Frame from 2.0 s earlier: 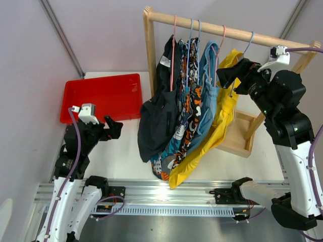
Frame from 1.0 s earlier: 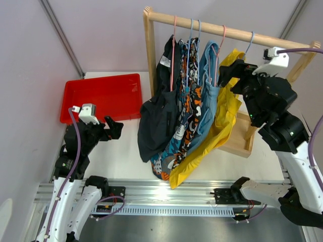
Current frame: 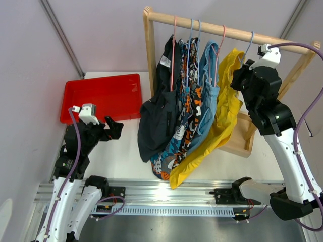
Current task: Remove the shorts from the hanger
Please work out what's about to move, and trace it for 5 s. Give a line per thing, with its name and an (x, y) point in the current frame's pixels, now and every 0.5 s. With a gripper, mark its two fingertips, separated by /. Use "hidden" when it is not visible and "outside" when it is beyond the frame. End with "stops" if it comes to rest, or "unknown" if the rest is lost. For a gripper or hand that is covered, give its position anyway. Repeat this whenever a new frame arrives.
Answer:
yellow shorts: (215, 124) (217, 123) (230, 121) (230, 124) (231, 124) (233, 123) (229, 130) (225, 138) (223, 143) (216, 155) (192, 157)
orange camouflage shorts: (191, 103) (191, 103) (191, 103) (191, 103) (192, 103) (192, 102) (192, 102) (192, 102) (192, 102) (193, 102) (193, 97)
teal and orange patterned shorts: (175, 124) (175, 124) (175, 124) (175, 124) (175, 124) (175, 124) (175, 124) (175, 124) (175, 124) (176, 123) (178, 114)
blue wire hanger: (241, 71) (245, 72) (265, 73) (262, 81) (263, 82) (265, 82) (264, 91) (261, 107) (263, 104) (263, 82) (260, 73)
robot's left gripper: (106, 124)/(122, 124) (109, 123)/(126, 123) (178, 105)/(196, 121) (227, 128)/(245, 149) (232, 133)/(249, 154) (245, 142)/(245, 142) (230, 165)/(230, 165) (229, 178)/(229, 178) (238, 130)/(238, 130) (216, 190)/(216, 190) (193, 183)/(193, 183)
robot's right gripper: (236, 71)/(237, 71) (240, 72)/(240, 72) (262, 72)/(262, 72) (255, 84)/(255, 84) (258, 82)/(258, 82) (261, 84)/(261, 84) (260, 86)/(260, 86) (261, 93)/(261, 93) (267, 101)/(267, 101) (258, 71)/(258, 71) (256, 74)/(256, 74)

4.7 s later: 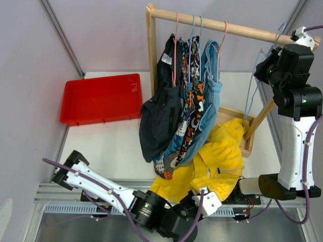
yellow shorts: (209, 164) (176, 151) (121, 127) (98, 105) (116, 86) (109, 94) (104, 97) stops
light blue shorts: (204, 105) (205, 93) (194, 98) (193, 109) (197, 113) stops
orange camouflage shorts: (193, 101) (192, 92) (176, 93) (178, 99) (188, 101) stops
teal and orange patterned shorts: (176, 123) (179, 105) (165, 101) (164, 115) (171, 123) stops
blue wire hanger: (260, 71) (259, 75) (260, 75) (260, 75) (260, 76) (261, 76) (247, 71) (241, 68) (242, 68) (242, 68) (259, 68)
blue wire hanger: (190, 51) (188, 52) (183, 52) (184, 52) stops
robot's left gripper: (208, 199)/(208, 199) (167, 148)/(167, 148) (96, 65)/(96, 65) (50, 34)/(50, 34) (87, 14)/(87, 14) (76, 35)/(81, 35) (94, 68)/(114, 66) (96, 99)/(117, 98) (105, 114)/(124, 114) (108, 123)/(126, 124) (111, 123)/(129, 125)
robot's right gripper: (260, 66)/(260, 66) (247, 80)/(268, 89) (245, 102)/(265, 110) (236, 108)/(256, 115) (230, 112)/(249, 117) (223, 113)/(241, 116) (215, 81)/(231, 80) (211, 77)/(229, 78) (238, 105)/(253, 97) (194, 47)/(207, 44) (201, 68)/(218, 66)

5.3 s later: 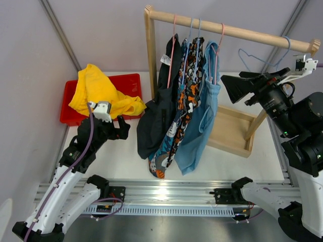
light blue shorts: (200, 113) (200, 113) (199, 113) (200, 113) (204, 111) (214, 97) (218, 103) (219, 103) (220, 109) (218, 120) (211, 139)
orange camouflage shorts: (188, 101) (188, 101) (188, 101) (188, 101) (190, 101) (193, 100) stops
teal and orange patterned shorts: (172, 124) (172, 124) (172, 124) (172, 124) (173, 124) (175, 122) (179, 120) stops
blue wire hanger: (270, 68) (270, 74) (265, 76) (265, 77) (265, 73) (267, 73) (267, 75) (266, 79) stops
pink wire hanger: (216, 57) (215, 57) (215, 57) (215, 57) (215, 56) (230, 50) (237, 56) (242, 60) (243, 70) (250, 91) (253, 90)
robot's left gripper: (111, 123)/(129, 125) (113, 124)/(130, 126) (113, 124)/(131, 126) (114, 124)/(131, 127) (138, 113)/(155, 124) (199, 116)/(216, 134) (222, 122)/(239, 141) (230, 129)/(230, 129) (230, 175)/(230, 175) (228, 143)/(228, 143) (221, 133)/(221, 133)
robot's right gripper: (221, 75)/(239, 71) (199, 71)/(217, 71) (207, 67)/(216, 67) (208, 68)/(208, 68) (211, 69)/(212, 69) (225, 60)/(225, 60) (230, 66)/(231, 66) (234, 70)/(235, 70) (235, 74)/(235, 74) (246, 86)/(246, 86) (245, 83)/(245, 83)

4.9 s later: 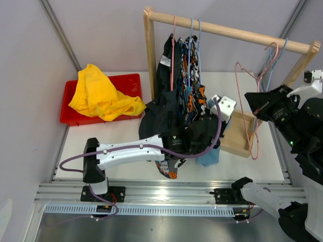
light blue shorts: (212, 136) (208, 149) (162, 149) (120, 120) (92, 99) (103, 96) (109, 103) stops
orange camouflage shorts: (195, 101) (195, 100) (194, 97) (193, 98) (193, 98) (193, 98) (193, 98) (193, 98) (193, 97) (193, 96) (198, 95)
teal and orange patterned shorts: (179, 120) (179, 119) (179, 111) (177, 118) (177, 121) (177, 121) (177, 121) (177, 121) (178, 120) (181, 118) (183, 117)
pink wire hanger: (253, 97) (253, 70) (252, 73) (247, 72) (244, 72) (244, 74) (239, 77) (245, 72) (245, 72) (243, 73) (243, 74)
robot's left gripper: (226, 114)/(226, 114) (208, 166)/(208, 166) (152, 105)/(152, 105) (99, 65)/(99, 65) (57, 26)/(57, 26) (84, 36)/(84, 36) (91, 73)/(108, 68) (90, 95)/(109, 90) (98, 115)/(116, 113) (102, 123)/(119, 121) (103, 123)/(120, 121)
robot's right gripper: (247, 92)/(247, 93) (246, 61)/(246, 61) (245, 77)/(246, 78) (234, 88)/(252, 96) (223, 98)/(240, 103) (218, 106)/(234, 109) (222, 80)/(235, 73) (190, 62)/(204, 60) (189, 67)/(201, 67) (190, 65)/(191, 65) (197, 67)/(197, 67)

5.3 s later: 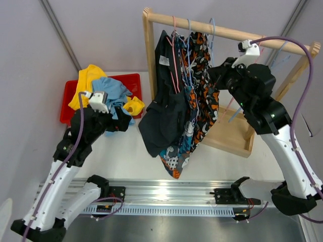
orange camouflage shorts: (203, 95) (205, 92) (204, 95) (206, 96) (208, 103) (209, 114) (209, 123) (196, 135) (164, 133) (133, 114) (116, 101)
teal and orange patterned shorts: (183, 118) (182, 118) (182, 118) (182, 118) (182, 118) (182, 118) (182, 117) (181, 108) (179, 96) (172, 98) (168, 100)
blue wire hanger: (210, 55) (219, 54) (220, 57) (222, 59) (226, 64) (233, 82) (235, 82) (232, 71) (232, 76) stops
blue wire hanger: (187, 53) (187, 54) (187, 54) (187, 54) (187, 54) (187, 54) (187, 54) (187, 54) (185, 54) (180, 55) (178, 54)
robot's left gripper: (113, 115)/(131, 117) (170, 116)/(187, 129) (202, 130)/(220, 148) (214, 133)/(214, 133) (210, 163)/(210, 163) (212, 147)/(212, 147) (208, 111)/(208, 111) (200, 161)/(200, 161) (137, 100)/(137, 100) (99, 54)/(99, 54) (76, 29)/(76, 29)
robot's right gripper: (210, 69)/(210, 69) (215, 68)/(215, 68) (215, 73)/(215, 73) (217, 76)/(217, 76) (225, 70)/(225, 70) (231, 84)/(231, 84) (244, 85)/(244, 85) (227, 70)/(227, 70) (231, 83)/(241, 88) (229, 91)/(247, 99) (228, 98)/(246, 106)

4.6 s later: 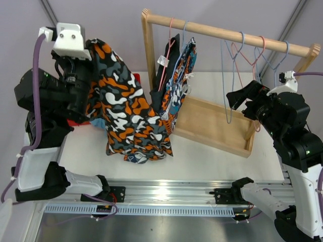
orange camouflage shorts: (127, 108) (112, 98) (109, 105) (108, 114) (106, 116) (104, 114) stops
teal and orange patterned shorts: (169, 101) (168, 99) (166, 98) (163, 103) (163, 106) (163, 106) (163, 106) (167, 115) (203, 114) (214, 124) (207, 115)
blue wire hanger: (270, 81) (267, 81) (267, 81) (267, 81) (267, 81) (266, 82) (265, 83) (263, 82) (262, 82) (267, 82) (267, 81)
pink wire hanger: (250, 78) (249, 78) (248, 78) (248, 79) (250, 81) (242, 78) (242, 79) (243, 78) (247, 79) stops
blue wire hanger: (231, 76) (232, 78) (230, 76) (228, 76) (212, 72) (230, 74) (218, 71) (226, 72) (229, 75) (231, 76) (233, 76)
blue wire hanger: (179, 54) (178, 54) (177, 54) (177, 54) (178, 54) (178, 54) (179, 54) (185, 54) (219, 47) (216, 56) (223, 54)
robot's left gripper: (90, 44)/(90, 44) (72, 23)/(72, 23) (66, 33)/(66, 33) (62, 54)/(80, 48) (92, 68)/(113, 66) (100, 104)/(121, 103) (102, 118)/(121, 118) (104, 120)/(124, 120) (140, 105)/(159, 115) (194, 115)/(216, 135) (202, 132)/(223, 155)
robot's right gripper: (229, 94)/(247, 102) (227, 99)/(245, 107) (220, 99)/(238, 106) (212, 100)/(229, 104) (178, 92)/(192, 84) (168, 75)/(187, 71) (167, 63)/(183, 63) (178, 66)/(178, 66) (214, 61)/(215, 61) (206, 70)/(207, 70) (213, 66)/(214, 66)

